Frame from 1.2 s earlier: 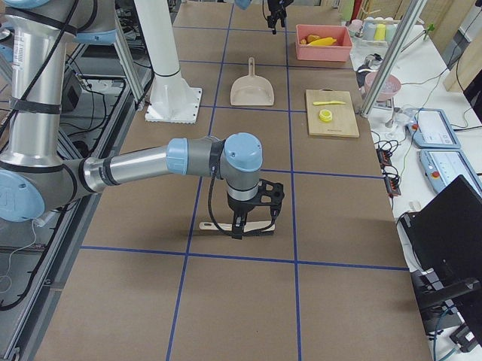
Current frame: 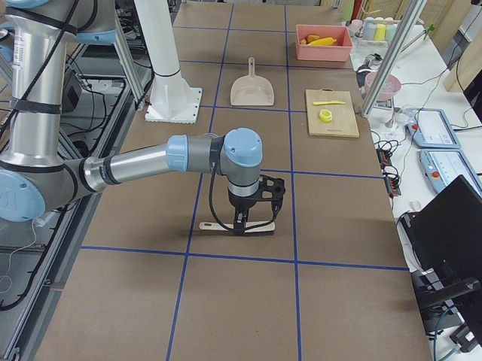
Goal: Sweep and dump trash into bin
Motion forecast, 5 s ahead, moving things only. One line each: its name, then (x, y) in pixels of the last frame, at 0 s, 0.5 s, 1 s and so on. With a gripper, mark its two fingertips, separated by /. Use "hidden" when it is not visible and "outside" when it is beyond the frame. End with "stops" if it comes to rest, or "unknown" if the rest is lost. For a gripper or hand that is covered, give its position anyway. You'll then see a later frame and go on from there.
robot's left gripper: (265, 1)/(264, 6) outside/(257, 4) outside stops

